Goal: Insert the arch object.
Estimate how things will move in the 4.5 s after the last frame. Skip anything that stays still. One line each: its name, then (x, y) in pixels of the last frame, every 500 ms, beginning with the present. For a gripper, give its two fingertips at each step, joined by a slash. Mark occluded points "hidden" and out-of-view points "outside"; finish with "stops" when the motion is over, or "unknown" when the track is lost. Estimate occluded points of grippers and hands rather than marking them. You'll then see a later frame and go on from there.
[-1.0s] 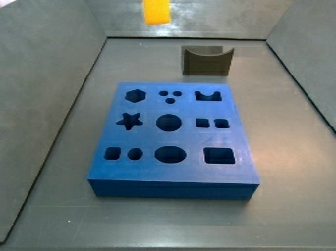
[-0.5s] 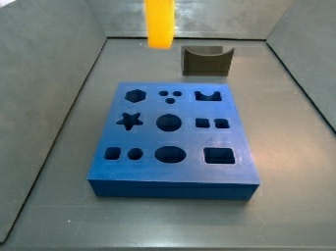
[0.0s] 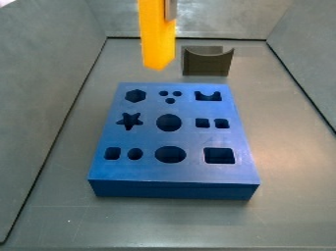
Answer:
orange arch peg: (158, 31) (158, 34) (163, 33) (182, 33) (203, 31) (213, 53) (214, 62) (212, 69) (212, 78) (213, 88)
robot gripper: (171, 20)/(152, 15) (168, 28)/(156, 20) (168, 27)/(161, 18) (185, 30)/(181, 21) (204, 29)/(202, 20) (215, 52)/(213, 43) (215, 62)/(214, 53) (214, 69)/(213, 60) (214, 80)/(213, 71) (215, 93)/(214, 83)

